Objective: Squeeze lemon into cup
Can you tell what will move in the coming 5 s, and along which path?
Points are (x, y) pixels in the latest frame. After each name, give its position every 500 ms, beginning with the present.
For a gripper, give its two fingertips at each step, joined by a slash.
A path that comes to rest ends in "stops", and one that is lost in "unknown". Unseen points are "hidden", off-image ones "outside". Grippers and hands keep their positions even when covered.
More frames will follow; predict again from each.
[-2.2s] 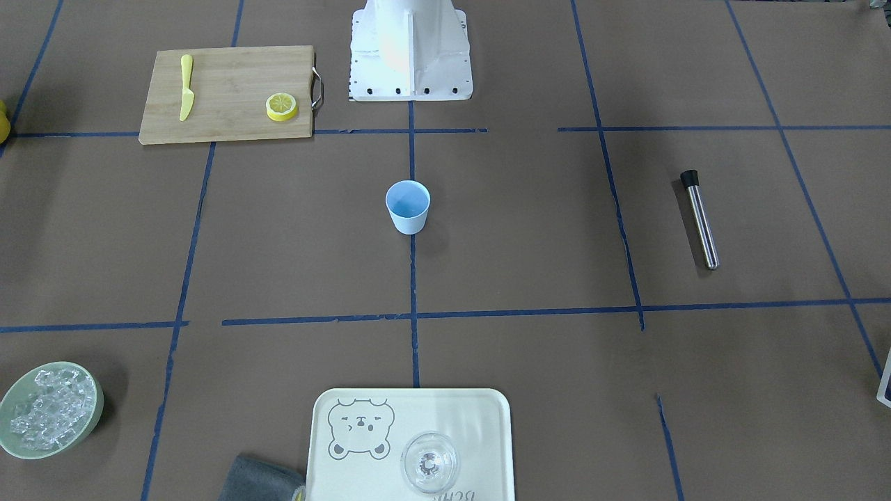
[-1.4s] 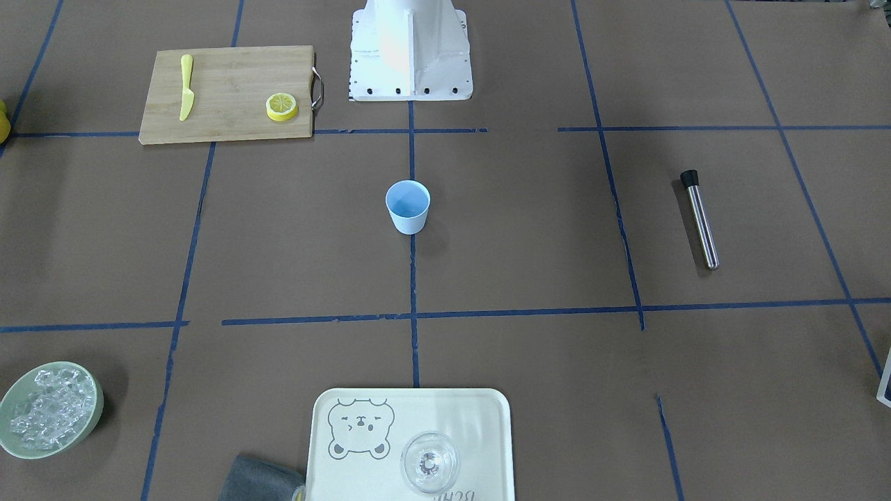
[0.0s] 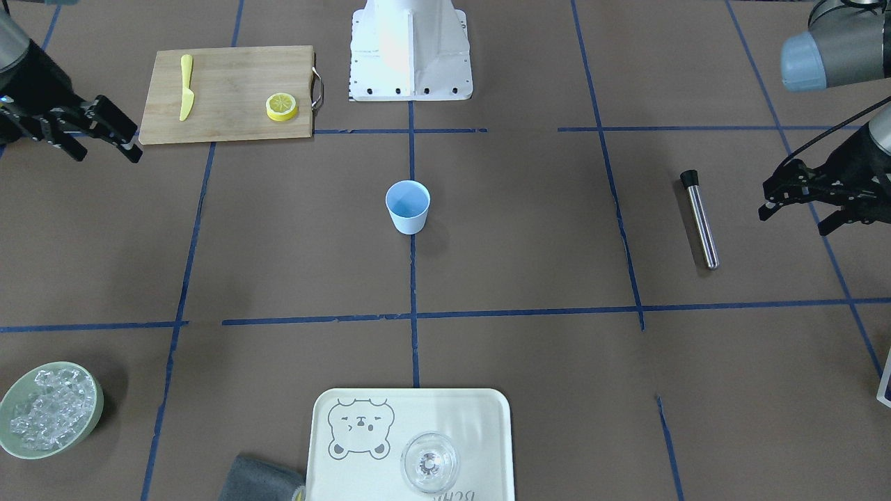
robot's left gripper: (818, 231)/(763, 217) (813, 239)/(759, 223) (810, 242)/(756, 226) stops
robot's right gripper: (135, 160)/(83, 158) (222, 130)/(175, 131) (278, 104)/(234, 107) (290, 103)/(248, 106) (297, 106)/(255, 109) (297, 106)/(254, 108) (302, 105)/(261, 108) (302, 107)/(260, 109) (297, 111)/(265, 112) (293, 115)/(267, 116) (290, 115)/(270, 116)

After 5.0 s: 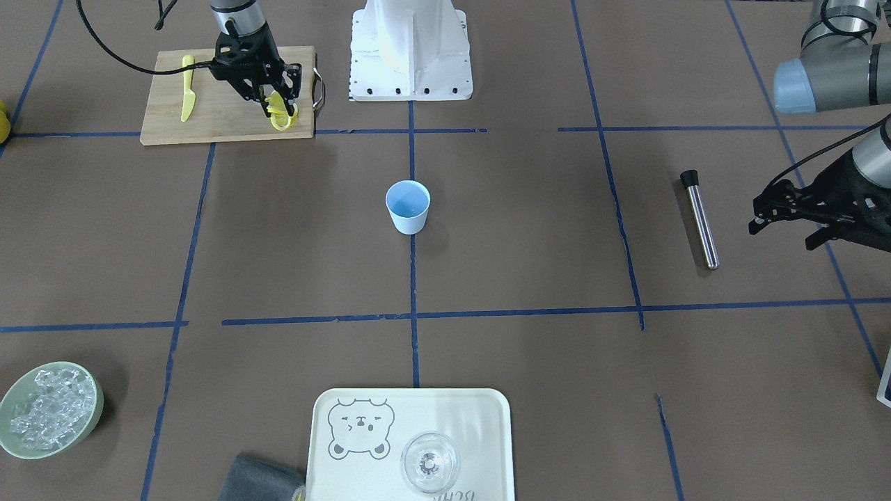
yellow lemon slice: (278, 107) (280, 105) (279, 107) (314, 118) (353, 136) (377, 162) (401, 188) (407, 191) (409, 193) (408, 205) (408, 207)
robot's right gripper: (290, 115)/(271, 115) (292, 108)/(276, 110) (289, 109)/(274, 110) (314, 118)/(299, 119) (366, 138)/(349, 139) (397, 173)/(379, 173) (413, 195)/(395, 195) (420, 198)/(398, 198) (424, 195)/(394, 194) (433, 190)/(384, 189) (408, 199)/(355, 198)

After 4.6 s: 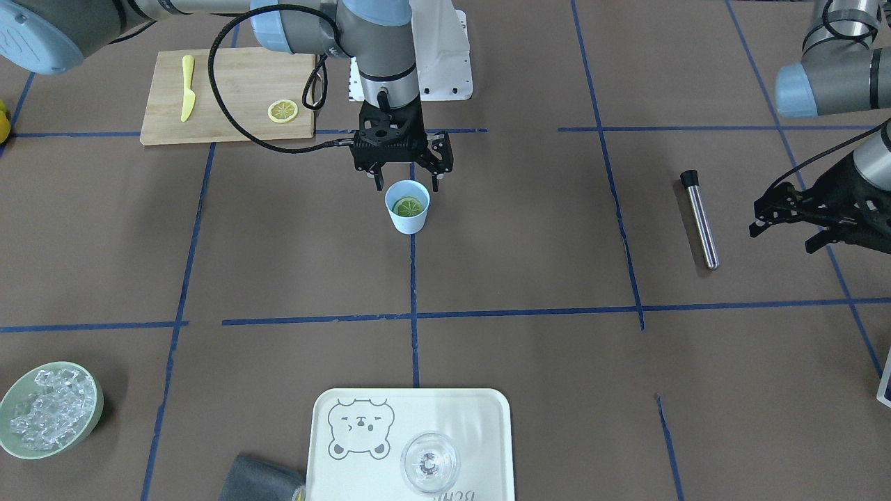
steel muddler with black tip: (699, 218) (699, 218) (699, 218) (699, 218) (699, 218) (699, 218) (699, 222) (699, 232) (699, 242) (670, 237) (638, 229)
robot's left gripper: (804, 249)/(752, 233) (796, 249)/(745, 235) (759, 243)/(712, 236) (726, 234)/(682, 233) (726, 237)/(682, 236) (724, 241)/(680, 241) (712, 243)/(688, 243) (705, 242)/(691, 241) (711, 264)/(694, 262) (692, 291)/(671, 288) (656, 271)/(632, 267)
robot's right gripper: (433, 190)/(382, 189) (390, 205)/(336, 205) (283, 232)/(221, 236) (129, 254)/(57, 265) (51, 253)/outside (26, 251)/outside (26, 250)/outside (19, 250)/outside outside outside outside

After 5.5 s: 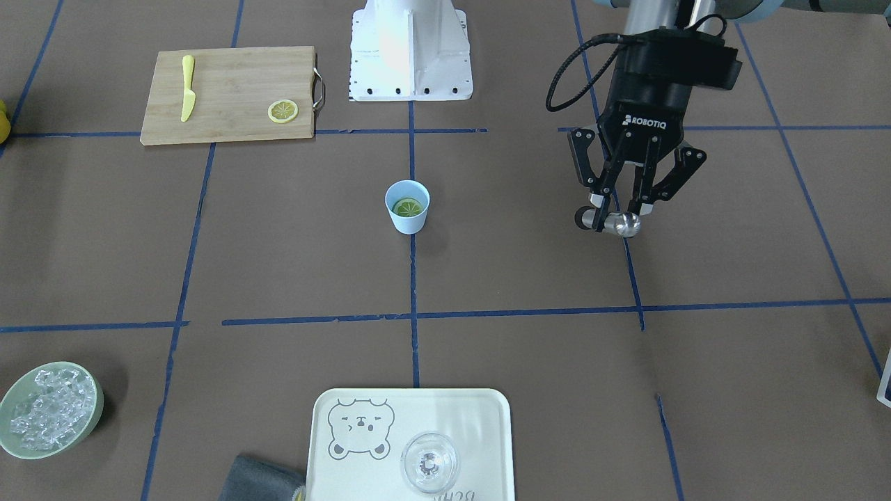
steel muddler with black tip: (608, 221) (556, 193) (502, 162) (460, 142) (432, 134) (424, 140) (420, 150) (417, 160) (414, 170) (411, 179) (409, 180)
robot's left gripper: (625, 237)/(601, 232) (573, 207)/(549, 198) (508, 172)/(487, 163) (469, 129)/(449, 121) (444, 130)/(424, 124) (422, 134)/(402, 128) (425, 151)/(407, 146) (421, 159)/(403, 155) (417, 167)/(399, 163) (416, 176)/(399, 172) (416, 184)/(399, 180)

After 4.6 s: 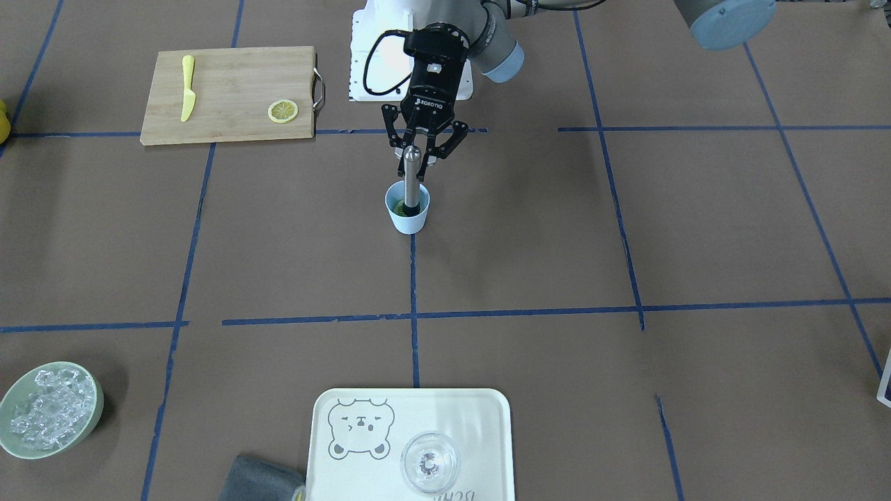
steel muddler with black tip: (411, 181) (409, 180) (407, 180) (419, 166) (435, 147) (452, 129) (492, 131) (533, 133) (573, 141) (612, 155) (646, 170)
robot's left gripper: (416, 179)/(399, 174) (416, 185)/(399, 181) (413, 181)/(396, 177) (404, 152)/(386, 146) (403, 107)/(383, 100) (454, 118)/(435, 107) (509, 122)/(492, 111) (547, 126)/(530, 116) (565, 146)/(548, 137) (604, 167)/(587, 159) (692, 210)/(674, 206)

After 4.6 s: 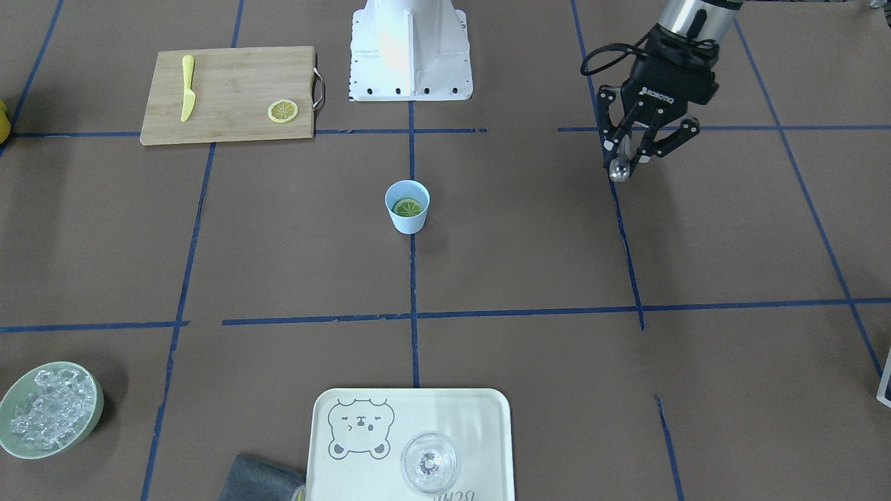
steel muddler with black tip: (621, 159) (653, 174) (686, 189) (719, 205) (715, 208) (707, 209) (700, 211) stops
robot's left gripper: (624, 174)/(606, 167) (704, 215)/(687, 212) (729, 223)/(713, 224) (734, 231)/(718, 233) (704, 232)/(689, 234) (704, 231)/(689, 233) (709, 232)/(693, 234) (731, 231)/(682, 237) (812, 245)/(750, 247) outside outside

